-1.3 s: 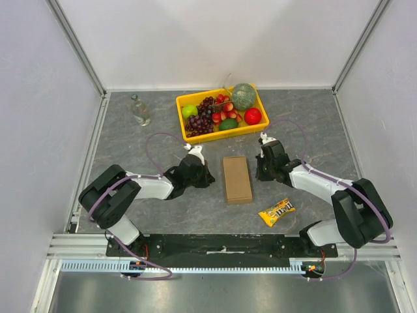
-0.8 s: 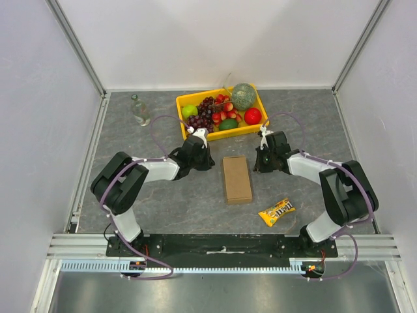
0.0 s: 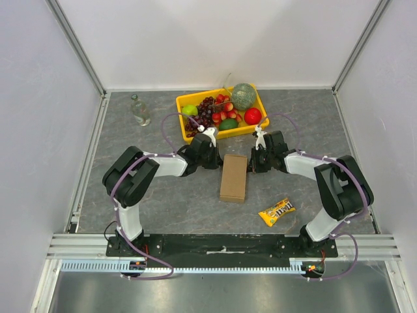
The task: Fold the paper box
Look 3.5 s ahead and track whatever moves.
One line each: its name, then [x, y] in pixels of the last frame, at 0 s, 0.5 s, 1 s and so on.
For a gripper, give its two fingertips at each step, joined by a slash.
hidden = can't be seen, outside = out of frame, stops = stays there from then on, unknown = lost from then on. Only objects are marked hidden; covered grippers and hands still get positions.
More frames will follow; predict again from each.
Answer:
robot's left gripper: [223, 164]/[223, 164] [222, 166]/[222, 166] [222, 167]/[222, 167] [219, 172]/[219, 172] [223, 180]/[223, 180] [220, 184]/[220, 184] [226, 196]/[226, 196] [199, 199]/[212, 198]
robot's right gripper: [247, 170]/[247, 170] [250, 171]/[250, 171] [250, 171]/[250, 171] [252, 172]/[252, 172] [248, 181]/[248, 181] [253, 186]/[253, 186] [251, 194]/[251, 194] [264, 186]/[271, 187]

